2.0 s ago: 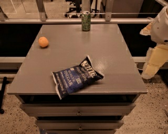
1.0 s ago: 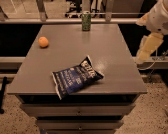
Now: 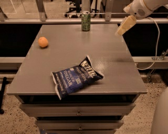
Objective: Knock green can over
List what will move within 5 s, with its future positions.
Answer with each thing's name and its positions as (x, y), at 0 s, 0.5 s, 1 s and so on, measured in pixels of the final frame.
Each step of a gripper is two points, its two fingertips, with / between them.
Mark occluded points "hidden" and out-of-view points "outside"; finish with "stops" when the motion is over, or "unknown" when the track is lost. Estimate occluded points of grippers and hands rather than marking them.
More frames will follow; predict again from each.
robot gripper: (117, 35)/(124, 9) (116, 34)/(123, 9) (109, 34)/(119, 13) (98, 29)/(110, 15) (90, 23)/(101, 14) (85, 24)/(98, 15) (81, 26)/(94, 16) (81, 25)/(93, 15) (79, 24)/(91, 15) (77, 23)/(88, 14) (78, 20)/(85, 15)

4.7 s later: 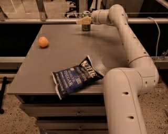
green can: (86, 21) (85, 21) (88, 20) (92, 18) (97, 23) (95, 31) (89, 34) (83, 36) (79, 37) (74, 43) (73, 44)
robot gripper: (77, 23)/(88, 14) (78, 19)/(83, 15) (82, 17)/(85, 14) (86, 16)/(89, 12) (91, 23)/(93, 16) (90, 32)/(89, 23) (85, 37)/(83, 27) (80, 40)/(76, 29) (78, 43)/(71, 30) (83, 46)/(69, 22) (83, 46)/(69, 20)

